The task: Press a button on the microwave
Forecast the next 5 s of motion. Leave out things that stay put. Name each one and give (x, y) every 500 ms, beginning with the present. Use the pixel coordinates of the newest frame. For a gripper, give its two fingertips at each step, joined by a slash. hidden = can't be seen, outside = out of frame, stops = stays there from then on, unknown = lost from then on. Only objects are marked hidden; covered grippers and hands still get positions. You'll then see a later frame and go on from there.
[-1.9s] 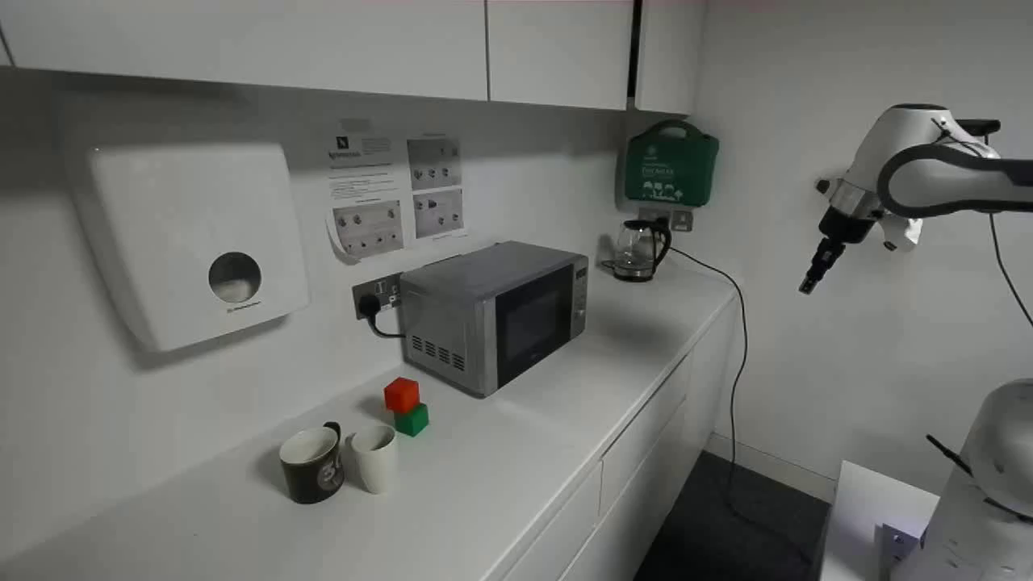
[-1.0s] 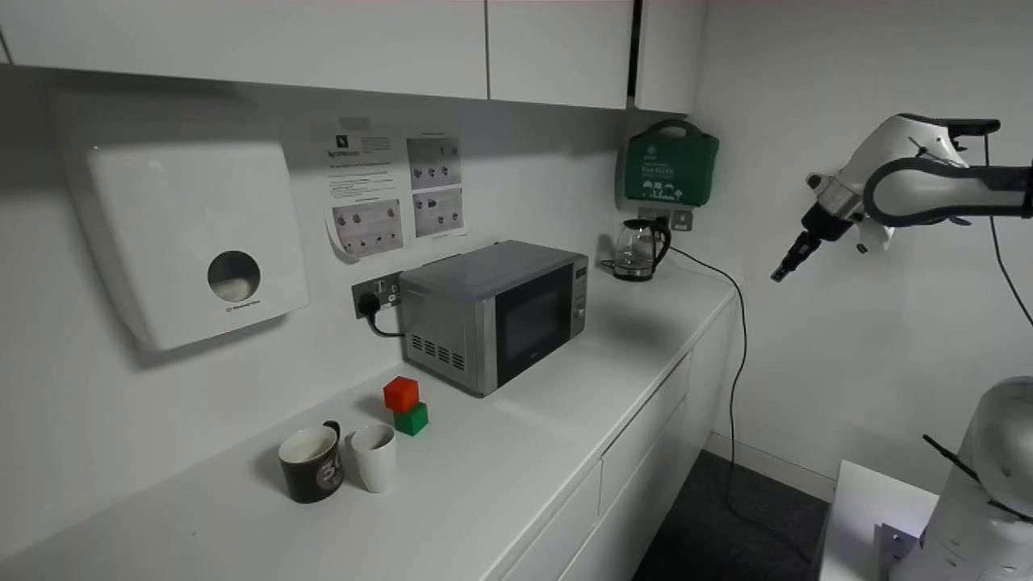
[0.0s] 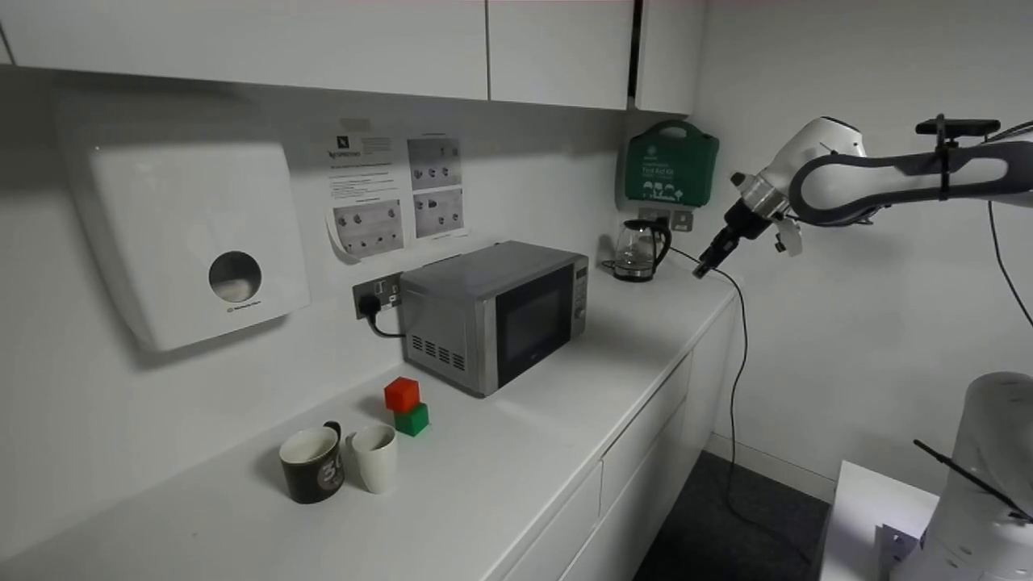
gripper: (702, 261)/(696, 275) (695, 264)/(688, 278) (695, 264)/(688, 277) (695, 264)/(688, 277) (696, 262)/(689, 276) (692, 271)/(687, 278) (667, 275)/(667, 275) (639, 273)/(639, 274) (624, 281)/(624, 281) (610, 287)/(610, 287) (605, 292)/(605, 292)

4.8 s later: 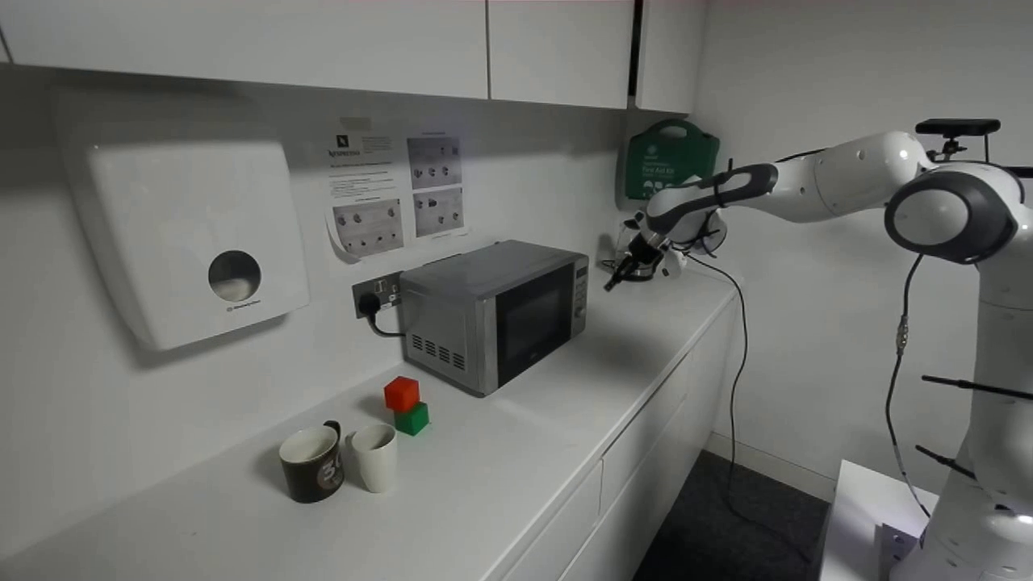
gripper: (607, 290)/(607, 290) (600, 291)/(600, 291) (596, 289)/(596, 289) (595, 289)/(595, 289) (594, 293)/(594, 293) (593, 296)/(593, 296) (595, 302)/(595, 302) (593, 303)/(593, 303) stops

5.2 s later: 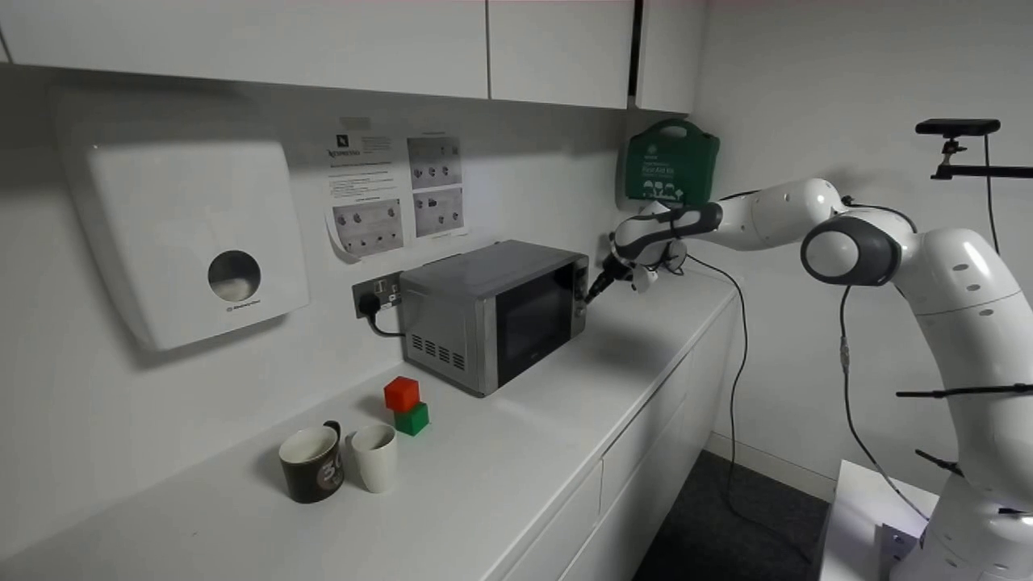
gripper: (586, 303)/(586, 303) (586, 304)/(586, 304) (586, 304)/(585, 304) (586, 304)/(586, 304) (586, 304)/(586, 304) (586, 304)/(586, 304) (586, 304)/(586, 304) (586, 302)/(585, 303) (586, 298)/(586, 298) (619, 293)/(619, 293) (667, 283)/(666, 283)

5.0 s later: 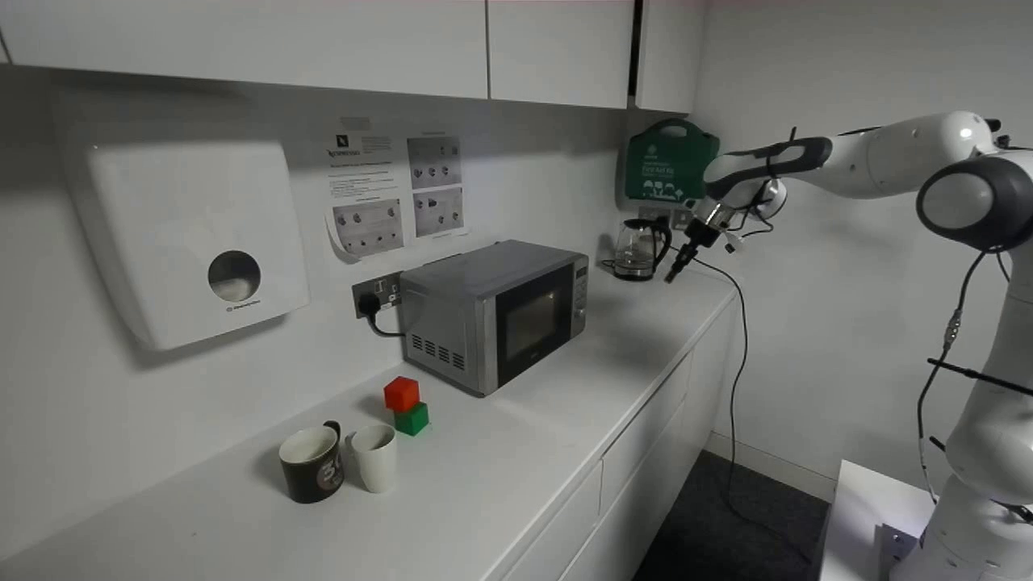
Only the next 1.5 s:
gripper: (667, 283)/(666, 283) (708, 282)/(708, 282) (725, 284)/(726, 284) (725, 284)/(725, 284)

